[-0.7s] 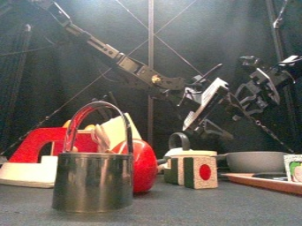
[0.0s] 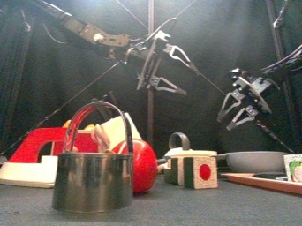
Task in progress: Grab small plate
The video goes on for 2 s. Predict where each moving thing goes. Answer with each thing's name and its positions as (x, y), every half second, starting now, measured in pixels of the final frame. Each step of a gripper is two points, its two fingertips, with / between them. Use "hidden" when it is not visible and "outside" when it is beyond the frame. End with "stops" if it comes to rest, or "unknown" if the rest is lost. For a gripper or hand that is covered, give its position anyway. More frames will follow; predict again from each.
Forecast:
left gripper: (198, 73)/(186, 94) (147, 59)/(143, 82) (110, 50)/(110, 73) (101, 51)/(102, 75) (100, 56)/(101, 79)
right gripper: (218, 120)/(228, 129) (212, 148)/(226, 153) (208, 164)/(221, 167) (204, 167)/(218, 171) (210, 167)/(218, 169)

